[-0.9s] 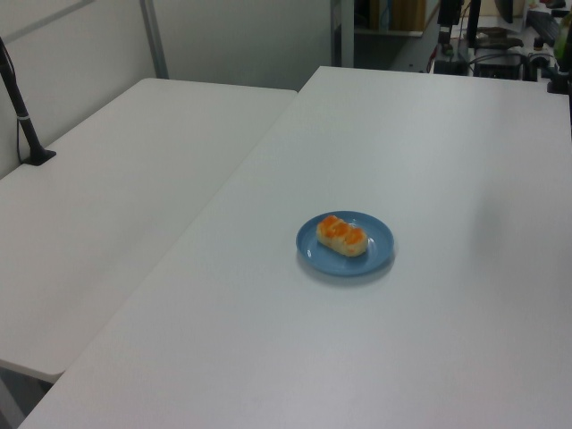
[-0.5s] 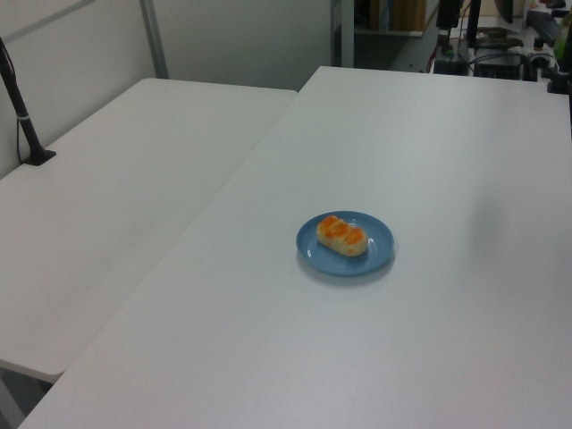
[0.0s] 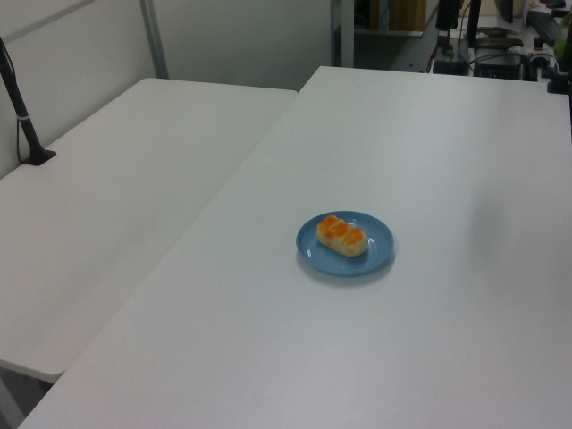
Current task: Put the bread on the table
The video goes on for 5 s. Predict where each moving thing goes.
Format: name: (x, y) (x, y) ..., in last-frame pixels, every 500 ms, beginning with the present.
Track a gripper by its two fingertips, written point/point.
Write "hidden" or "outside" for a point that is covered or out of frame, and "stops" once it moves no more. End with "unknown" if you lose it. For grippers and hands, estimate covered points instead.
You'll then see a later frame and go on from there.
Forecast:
bread with orange topping: (342, 236) (342, 236) (342, 236) (342, 236) (342, 236) (342, 236) (342, 236) (342, 236) (341, 210) (365, 148) (393, 133)
gripper: (452, 30)/(443, 48) (452, 30)/(443, 48) (452, 30)/(443, 48) (424, 64)/(417, 82) (364, 172)/(347, 190) (355, 209)/(334, 226) (360, 222)/(338, 242) (358, 233)/(338, 253) (344, 230)/(335, 237) (371, 152)/(365, 159) (401, 137)/(398, 145)

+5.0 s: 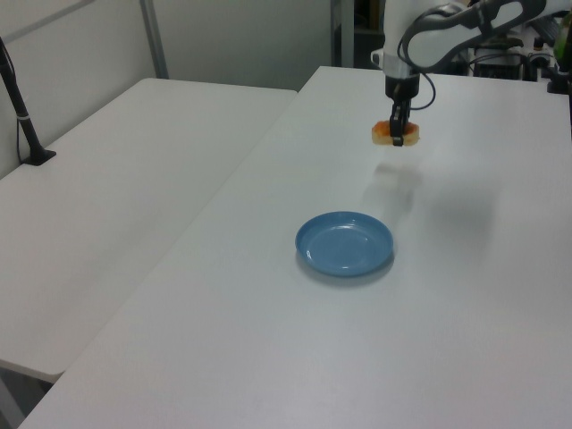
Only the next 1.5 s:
bread with orange topping: (395, 133) (395, 153) (396, 158) (396, 158)
gripper: (401, 140)/(399, 147) (401, 159)/(398, 169) (404, 143)/(397, 162) (427, 76)/(413, 92)

